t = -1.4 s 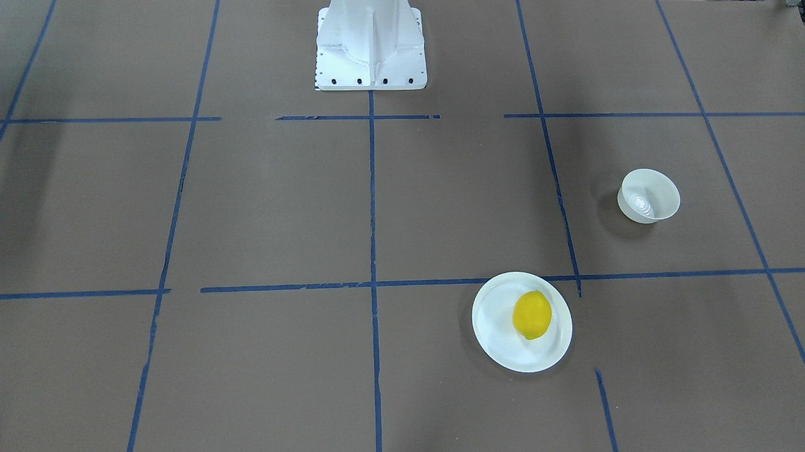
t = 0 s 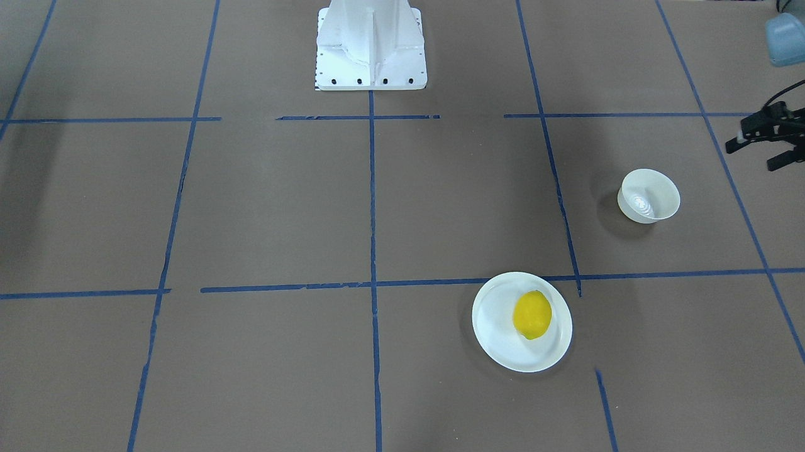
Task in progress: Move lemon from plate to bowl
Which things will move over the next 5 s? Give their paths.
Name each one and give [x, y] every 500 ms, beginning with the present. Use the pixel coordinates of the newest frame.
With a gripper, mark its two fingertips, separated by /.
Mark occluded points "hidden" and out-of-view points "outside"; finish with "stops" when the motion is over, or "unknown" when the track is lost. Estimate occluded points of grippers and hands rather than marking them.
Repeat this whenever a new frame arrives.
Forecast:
yellow lemon: [532, 314] [532, 314] [532, 314] [532, 314] [532, 314] [531, 314] [530, 314] [530, 315] [537, 310] [588, 263] [639, 216]
robot's left gripper: [769, 168]/[730, 151] [633, 225]/[588, 199] [574, 289]/[529, 261] [569, 322]/[524, 296] [563, 335]/[519, 308] [550, 328]/[508, 303] [544, 325]/[504, 299] [547, 334]/[507, 309] [544, 333]/[511, 313] [587, 297]/[551, 279] [668, 201]/[634, 190]

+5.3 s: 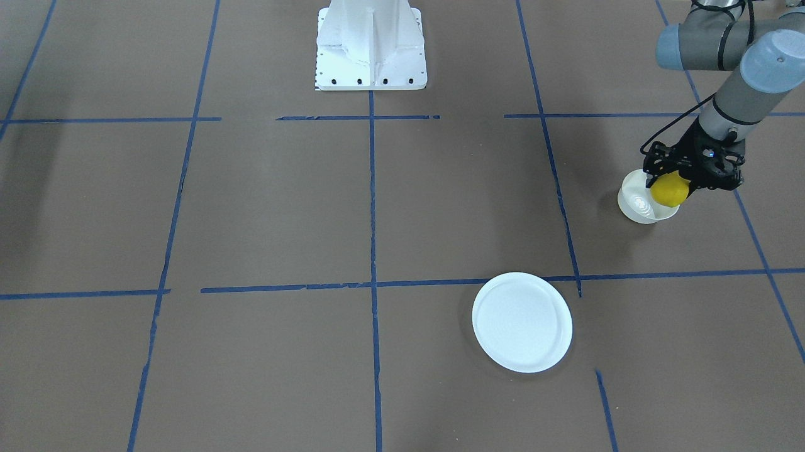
yellow lemon: [669, 188] [660, 187] [652, 186] [645, 186] stops
robot's left gripper: [679, 198]/[646, 189] [669, 204]/[638, 195] [655, 197]/[626, 187] [652, 195]/[623, 185] [656, 195]/[623, 183] [663, 190]/[627, 177] [699, 172]/[662, 158] outside/[786, 145] outside outside outside

